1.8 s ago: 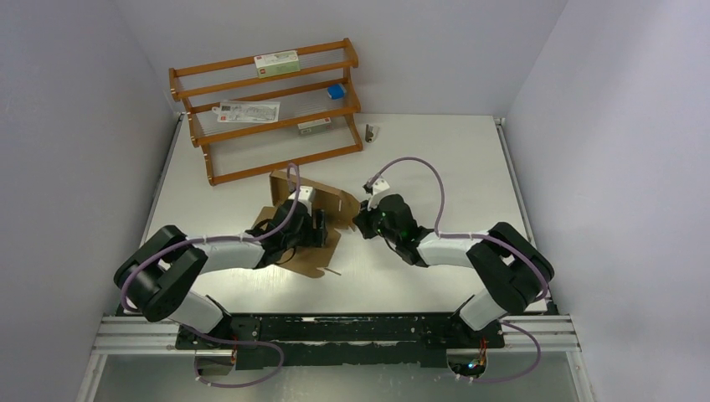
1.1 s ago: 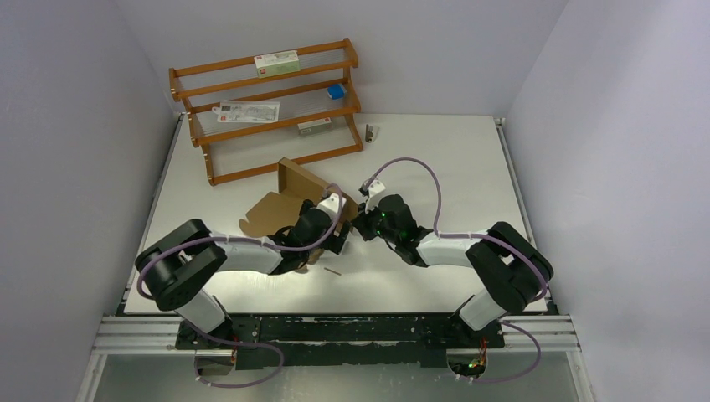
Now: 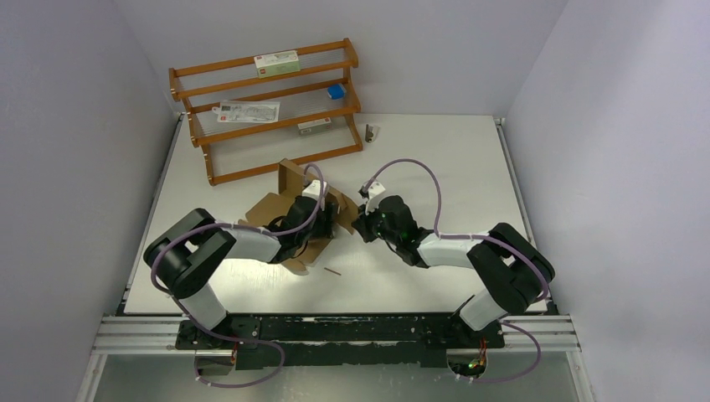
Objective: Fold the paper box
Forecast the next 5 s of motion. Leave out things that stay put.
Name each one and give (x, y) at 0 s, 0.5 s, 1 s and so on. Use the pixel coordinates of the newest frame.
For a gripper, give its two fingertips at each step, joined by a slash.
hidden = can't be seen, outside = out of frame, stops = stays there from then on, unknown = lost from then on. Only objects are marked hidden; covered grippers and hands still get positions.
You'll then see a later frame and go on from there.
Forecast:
brown cardboard box: (300, 217) (307, 221) (306, 231) (301, 208) (298, 205) (292, 210) (289, 212) (296, 217) (306, 225) (317, 232) (317, 234)
robot's left gripper: (316, 215)/(333, 219) (323, 219)/(341, 222) (333, 222)/(348, 223) (324, 222)/(341, 223) (269, 191)/(293, 188) (260, 175)/(279, 177) (273, 167)/(277, 168) (268, 178)/(270, 178) (266, 205)/(270, 205) (272, 218)/(279, 217) (265, 221)/(285, 219)
robot's right gripper: (353, 223)/(353, 223) (355, 220)/(355, 220) (350, 220)/(350, 220) (351, 218)/(351, 218) (348, 218)/(348, 218) (344, 221)/(344, 221) (342, 221)/(342, 221) (343, 214)/(343, 214) (343, 212)/(343, 211) stops

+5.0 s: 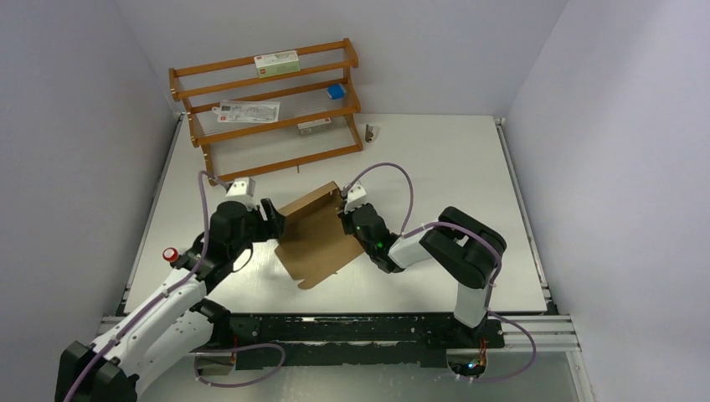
brown cardboard box: (317, 234) (315, 237) (314, 238) (313, 236) (311, 234) (311, 233) (311, 233) (309, 235) (303, 240) (301, 246) (303, 249)
robot's left gripper: (263, 219)/(285, 217) (276, 186)/(304, 189) (306, 184)/(328, 188) (312, 187)/(328, 190) (309, 184)/(324, 188) (313, 185)/(325, 189) (313, 184)/(325, 189) (314, 188)/(326, 192) (314, 192)/(325, 196) (313, 195)/(323, 199) (309, 200)/(320, 203)
robot's right gripper: (342, 208)/(342, 207) (339, 208)/(340, 208) (337, 208)/(337, 208) (337, 209)/(337, 209) (343, 216)/(347, 213) (361, 195)/(367, 189) (350, 186)/(355, 180) (341, 202)/(344, 195) (333, 209)/(336, 201) (332, 211)/(337, 202) (328, 202)/(333, 194)

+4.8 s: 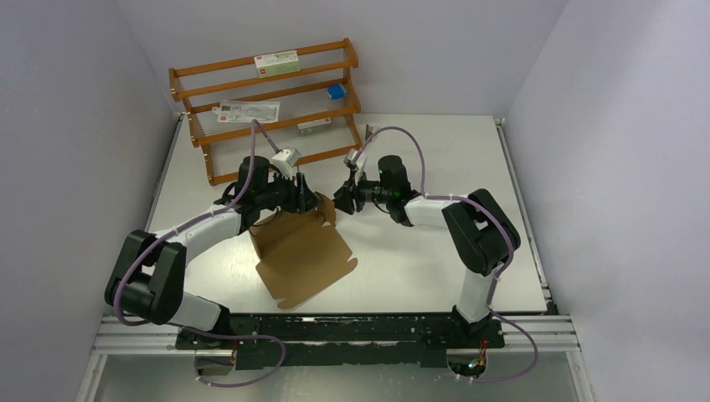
brown cardboard box: (302, 249) (305, 249) (307, 250) (309, 253) (311, 255) (309, 253) (306, 250) (314, 252) (323, 255) (329, 257) (332, 256)
robot's left gripper: (310, 199)/(321, 202) (307, 200)/(318, 203) (307, 200)/(318, 203) (307, 200)/(317, 203) (304, 203)/(316, 206) (290, 192)/(309, 194) (282, 198)/(294, 198) (293, 205)/(302, 204) (301, 208)/(311, 206) (309, 211)/(319, 210) (312, 209)/(321, 208)
robot's right gripper: (328, 204)/(333, 196) (340, 208)/(346, 199) (337, 202)/(344, 193) (329, 201)/(332, 196) (327, 207)/(327, 207) (329, 206)/(329, 206) (329, 204)/(329, 204) (328, 205)/(328, 205) (330, 208)/(330, 208) (332, 213)/(332, 213) (330, 220)/(331, 220)

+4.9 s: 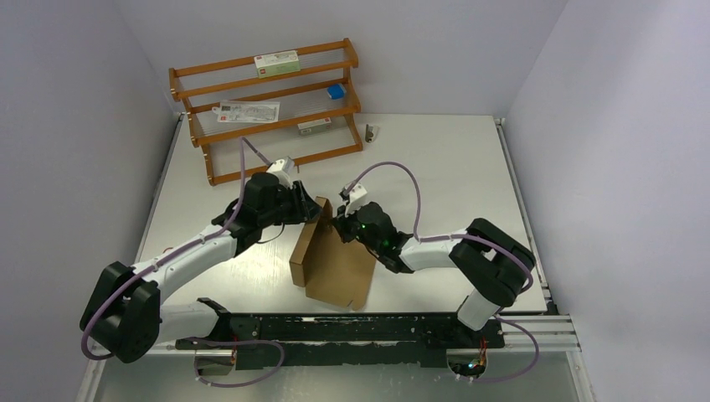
robot's right gripper: (331, 219)/(331, 219) (331, 217)/(334, 214) (327, 220)/(330, 211) (330, 216)/(330, 213) (335, 205)/(335, 203) (331, 209)/(335, 199) (325, 213)/(328, 204) (323, 212)/(325, 205) (324, 212)/(326, 205) (326, 218)/(329, 208) (329, 223)/(332, 213)

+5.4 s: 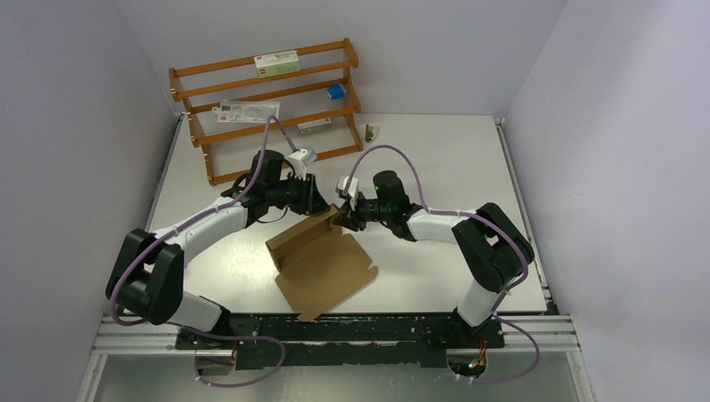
brown cardboard box: (322, 262) (326, 263) (330, 257) (332, 252) (331, 247) (331, 245) (331, 245) (332, 245) (335, 243) (328, 236) (303, 231)
robot's left gripper: (323, 205)/(328, 207) (323, 207)/(329, 209) (321, 207)/(330, 208) (320, 205)/(328, 205) (316, 202)/(326, 202) (297, 195)/(315, 197) (308, 194)/(329, 204) (312, 200)/(326, 211) (313, 203)/(317, 206) (294, 202)/(295, 203) (274, 231)/(274, 231)
robot's right gripper: (332, 222)/(334, 216) (331, 217)/(333, 213) (330, 208)/(331, 206) (329, 202)/(331, 200) (327, 199)/(329, 197) (333, 204)/(350, 193) (372, 199)/(399, 198) (389, 200)/(416, 204) (393, 202)/(419, 207) (395, 197)/(421, 200) (381, 167)/(408, 165)

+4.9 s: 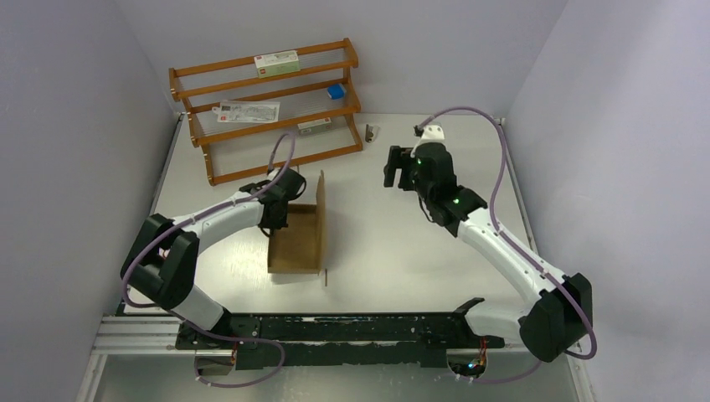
brown cardboard box: (300, 231) (317, 230) (317, 231) (316, 232) (330, 222) (340, 195) stops
small thin brown stick: (326, 278) (337, 271) stops
robot's left gripper: (271, 224)/(272, 224) (285, 237)/(292, 235) (261, 215)/(288, 208) (251, 208)/(280, 203) (252, 197)/(281, 201) (261, 187)/(288, 197) (269, 167)/(294, 179) (275, 143)/(298, 157) (287, 143)/(303, 160) (301, 148)/(309, 163) (309, 152)/(313, 162)
robot's right gripper: (386, 168)/(414, 168) (345, 183)/(372, 175) (325, 199)/(348, 189) (327, 210)/(337, 204) (336, 194)/(336, 194) (344, 171)/(344, 169) (337, 172)/(340, 159) (351, 158)/(377, 132) (383, 166)/(411, 145) (385, 178)/(396, 165) (381, 180)/(385, 174)

